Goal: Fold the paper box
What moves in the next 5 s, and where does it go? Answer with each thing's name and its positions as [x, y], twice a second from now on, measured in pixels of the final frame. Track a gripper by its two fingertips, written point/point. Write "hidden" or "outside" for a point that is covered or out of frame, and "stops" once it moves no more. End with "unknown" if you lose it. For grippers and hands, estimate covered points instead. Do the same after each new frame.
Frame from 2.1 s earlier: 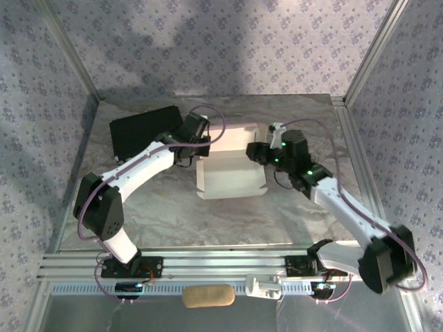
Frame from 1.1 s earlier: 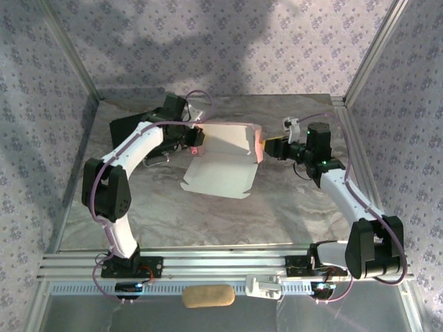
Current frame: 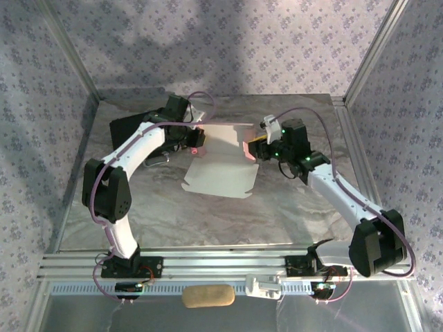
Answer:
pink paper box: [224, 158] [226, 160] [228, 160] [229, 158] [230, 158] [230, 159] [231, 159] [233, 159] [232, 156] stops
robot's right gripper: [248, 144]/[255, 141] [253, 144]/[255, 143] [254, 142]/[256, 142] [255, 138]/[255, 138] [257, 139]/[257, 139] [253, 141]/[259, 141] [259, 141]/[262, 141] [263, 141]/[264, 141] [255, 139]/[269, 140] [258, 139]/[265, 139] [263, 140]/[264, 140]

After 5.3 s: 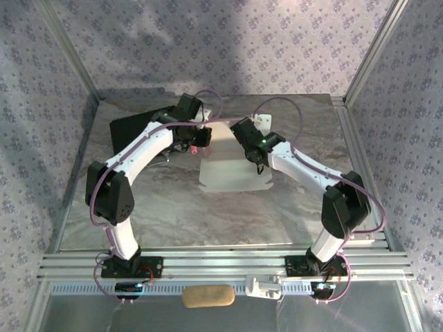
pink paper box: [233, 154] [234, 150] [233, 154] [230, 156] [228, 158] [226, 159] stops
robot's left gripper: [207, 141]/[208, 141] [205, 138]/[206, 138] [204, 142]/[205, 142] [203, 143]/[206, 143] [206, 146]/[206, 147] [204, 148]/[210, 148] [195, 142]/[206, 143] [199, 142]/[207, 143] [201, 141]/[208, 142] stops
robot's right gripper: [259, 140]/[269, 141] [254, 128]/[271, 130] [256, 132]/[263, 133] [259, 139]/[259, 139] [258, 146]/[258, 146] [258, 147]/[259, 147] [259, 148]/[259, 148] [257, 149]/[257, 149] stops

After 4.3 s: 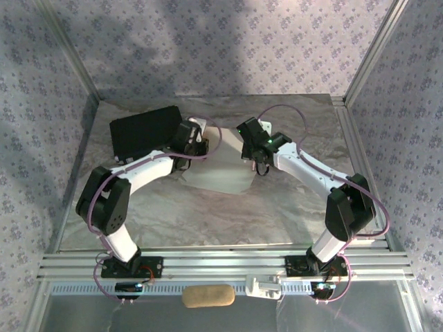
robot's left gripper: [202, 142]/[205, 143] [204, 142]/[204, 142] [199, 148]/[209, 151] [195, 148]/[206, 150] [202, 148]/[202, 148] [191, 149]/[208, 151] [192, 144]/[208, 146] [201, 148]/[203, 149] [200, 148]/[200, 148] [193, 148]/[198, 148] [196, 148]/[196, 148]

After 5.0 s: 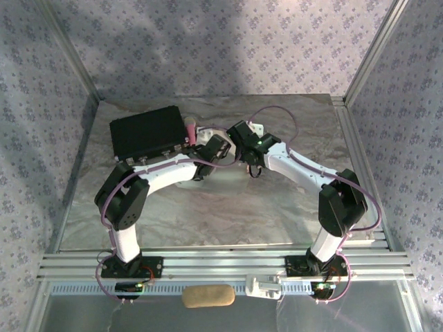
pink paper box: [219, 162] [220, 162] [222, 162] [226, 161] [228, 161] [228, 161] [219, 163] [214, 166] [224, 173] [229, 180] [230, 180]
robot's left gripper: [196, 148]/[196, 148] [183, 142]/[200, 142] [168, 163]/[181, 156] [186, 190]/[198, 180] [198, 195]/[206, 186] [205, 185]/[205, 185] [195, 179]/[195, 179] [193, 144]/[193, 144] [223, 146]/[224, 148] [203, 131]/[220, 147] [182, 174]/[199, 177]
robot's right gripper: [250, 153]/[250, 153] [251, 153]/[252, 153] [254, 155]/[254, 155] [259, 158]/[259, 158] [261, 160]/[261, 160] [261, 161]/[262, 161] [250, 163]/[267, 170] [257, 160]/[274, 166] [265, 165]/[280, 171] [262, 161]/[276, 163] [253, 157]/[264, 156]

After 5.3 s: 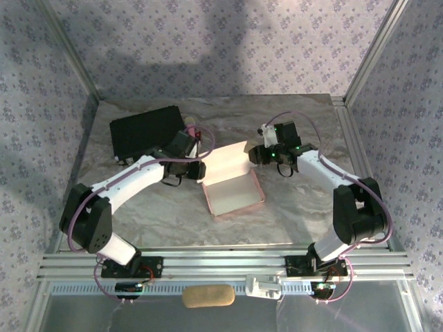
pink paper box: [230, 180] [227, 173] [223, 167] [221, 166] [223, 169] [225, 173] [225, 177] [228, 178] stops
robot's left gripper: [191, 171]/[201, 172] [197, 169]/[197, 169] [194, 156]/[194, 156] [198, 143]/[198, 143] [198, 152]/[198, 152] [201, 157]/[201, 157] [200, 160]/[200, 160] [202, 163]/[202, 163] stops
robot's right gripper: [250, 155]/[258, 153] [249, 157]/[249, 157] [246, 153]/[246, 153] [248, 147]/[248, 147] [247, 152]/[248, 152] [251, 158]/[251, 158] [251, 162]/[251, 162] [248, 170]/[257, 169] [256, 174]/[266, 176] [250, 156]/[255, 168] [240, 159]/[241, 163]

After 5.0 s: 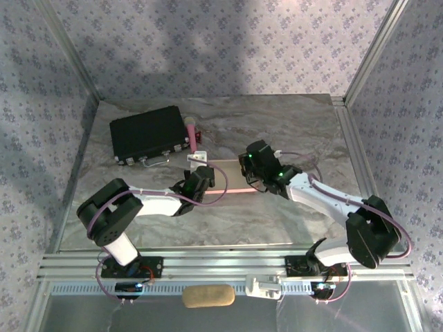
robot's left gripper: [204, 165]/[204, 165] [199, 176]/[214, 176] [188, 181]/[202, 176] [199, 182]/[207, 178] [204, 183]/[210, 180] [205, 183]/[211, 180] [206, 184]/[211, 181] [206, 184]/[210, 182] [208, 185]/[208, 185] [204, 187]/[209, 185] [199, 181]/[208, 177]
robot's right gripper: [240, 159]/[241, 163] [242, 171]/[242, 171] [242, 178]/[242, 178] [243, 182]/[243, 182] [243, 181]/[246, 188] [263, 167]/[270, 176] [256, 166]/[263, 170] [252, 173]/[258, 175] [254, 178]/[256, 178] stops

